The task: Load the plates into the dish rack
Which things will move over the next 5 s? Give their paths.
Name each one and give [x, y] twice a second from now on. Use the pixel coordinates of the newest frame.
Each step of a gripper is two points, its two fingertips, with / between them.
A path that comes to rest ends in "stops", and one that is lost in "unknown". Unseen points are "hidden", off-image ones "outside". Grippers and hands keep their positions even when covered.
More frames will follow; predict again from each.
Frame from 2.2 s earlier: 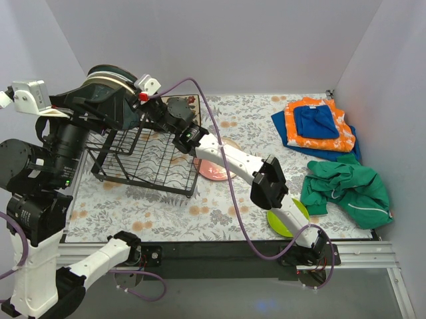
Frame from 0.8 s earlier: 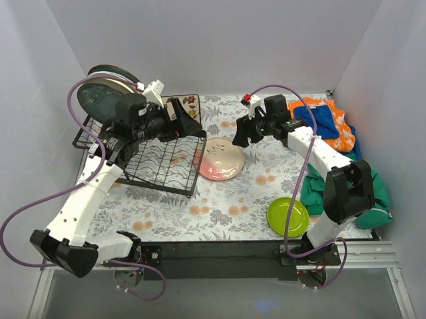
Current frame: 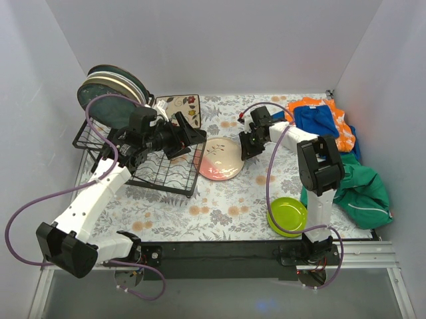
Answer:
pink and cream round plate: [219, 159] [238, 165] [255, 164] stops
robot's left gripper: [190, 150]/[205, 139] [197, 151]/[211, 139] [223, 171]/[239, 164] [227, 176]/[238, 172] [226, 174]/[232, 172] [230, 171]/[232, 171] [231, 171]/[232, 170] [229, 171]/[231, 170] [231, 171]/[232, 171] [231, 169]/[233, 168] [230, 169]/[237, 164]
robot's right gripper: [243, 159]/[247, 158] [259, 157]/[259, 157] [278, 157]/[280, 156] [273, 152]/[283, 145] [265, 166]/[269, 155] [257, 198]/[255, 183] [249, 201]/[250, 184] [246, 196]/[251, 178] [244, 195]/[249, 180] [243, 180]/[244, 178] [245, 182]/[245, 182]

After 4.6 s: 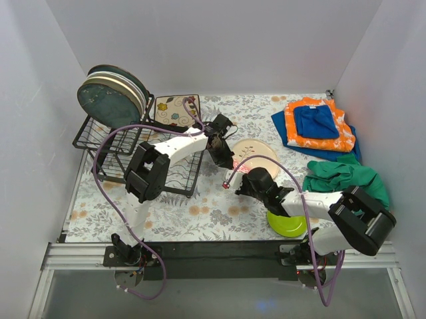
pink and cream round plate: [255, 161] [256, 165] [256, 166] [253, 166] [247, 165] [227, 173] [224, 176] [224, 181] [225, 176] [202, 151] [160, 123]
robot's left gripper: [231, 169]/[233, 168] [230, 167]/[239, 160] [225, 174]/[237, 165] [232, 167]/[241, 160] [233, 159]/[235, 158] [214, 160]/[216, 161] [211, 163]/[213, 165] [212, 166]/[214, 169] [203, 152]/[211, 162] [165, 88]/[186, 97] [141, 76]/[163, 80]
robot's right gripper: [243, 179]/[243, 179] [245, 182]/[245, 182] [246, 182]/[246, 182] [241, 176]/[241, 176] [236, 174]/[243, 166] [249, 174]/[256, 157] [245, 173]/[245, 160] [235, 177]/[235, 176] [238, 171]/[238, 169] [218, 152]/[218, 150] [161, 108]/[162, 106]

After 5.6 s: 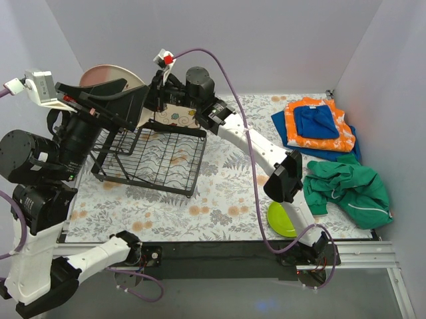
pink and cream round plate: [115, 98] [110, 105] [109, 107] [109, 110] stops
robot's left gripper: [126, 78]/[147, 83] [123, 81]/[144, 85] [120, 81]/[143, 85] [116, 83]/[139, 86] [116, 83]/[139, 86] [116, 83]/[139, 86] [123, 85]/[145, 87] [167, 99]/[189, 99] [175, 110]/[194, 105] [183, 116]/[201, 108] [182, 114]/[199, 104]
robot's right gripper: [132, 99]/[133, 97] [124, 103]/[125, 101] [124, 104]/[125, 102] [124, 110]/[125, 108] [124, 111]/[126, 109] [122, 102]/[126, 96] [144, 102]/[151, 92] [208, 103]/[216, 100] [201, 118]/[209, 121] [199, 117]/[204, 120] [196, 122]/[196, 122]

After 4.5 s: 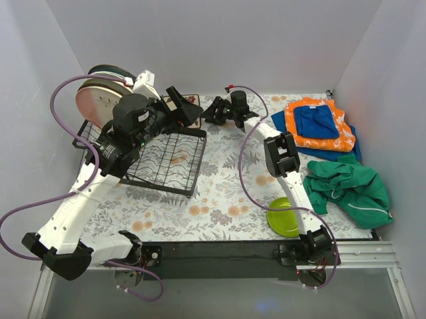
square floral plate: [177, 112] [176, 112] [190, 111] [222, 114] [239, 133] [242, 152] [243, 156] [241, 157] [242, 158] [253, 158] [259, 162]
robot's left gripper: [183, 116]/[201, 108] [182, 114]/[199, 105] [182, 117]/[198, 107] [188, 120]/[205, 113] [201, 132]/[216, 125] [206, 141]/[220, 135] [204, 146]/[218, 139] [204, 146]/[218, 139] [207, 148]/[220, 140] [209, 156]/[221, 147] [213, 164]/[226, 156]
robot's right gripper: [200, 117]/[205, 120] [196, 122]/[197, 122] [205, 120]/[205, 120] [246, 120]/[246, 120] [261, 142]/[261, 142] [268, 159]/[268, 159] [268, 156]/[271, 157] [258, 149]/[262, 150] [260, 150]/[260, 150] [272, 143]/[272, 143] [276, 146]/[276, 146]

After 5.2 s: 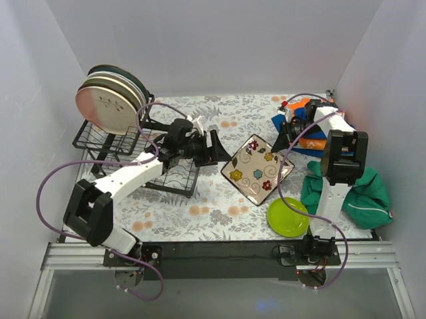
square floral plate: [258, 169] [250, 182] [252, 184] [252, 184] [252, 181] [244, 168] [238, 161] [235, 161] stops
lime green plate: [288, 217] [290, 219] [293, 223] stops
robot's left gripper: [217, 163]/[231, 159] [218, 168]/[232, 169] [220, 175]/[232, 176] [231, 176]/[236, 176] [234, 175]/[236, 175] [229, 161]/[231, 162] [223, 154]/[225, 155] [219, 154]/[221, 155] [220, 155]/[223, 155] [218, 153]/[221, 154] [217, 154]/[219, 154]
robot's right gripper: [272, 151]/[272, 151] [257, 158]/[257, 158] [256, 159]/[256, 159] [254, 158]/[254, 158] [252, 155]/[252, 155] [256, 143]/[258, 137] [262, 123]/[269, 110] [262, 161]/[267, 154] [250, 159]/[253, 153] [244, 158]/[245, 153] [245, 153]/[245, 149]

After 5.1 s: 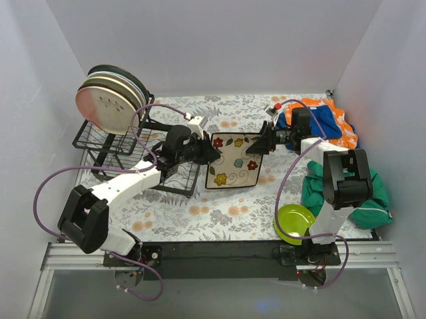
square floral plate: [234, 160] [234, 160] [234, 160] [234, 152] [217, 133] [171, 116] [138, 111] [120, 107] [113, 102] [110, 99] [110, 99]
robot's left gripper: [216, 154]/[219, 154] [216, 154]/[218, 154] [208, 148]/[217, 149] [194, 119]/[212, 121] [157, 69]/[181, 68] [143, 62]/[167, 59] [127, 64]/[150, 61] [128, 68]/[151, 64] [128, 68]/[149, 64] [132, 71]/[153, 66] [134, 68]/[152, 63]
robot's right gripper: [245, 151]/[245, 147] [246, 149]/[246, 148] [245, 146]/[245, 145] [245, 138]/[245, 137] [229, 118]/[230, 118] [185, 96]/[185, 95] [151, 94]/[151, 93] [135, 94]/[136, 94] [128, 89]/[130, 89] [125, 88]/[126, 87] [125, 87]/[126, 87]

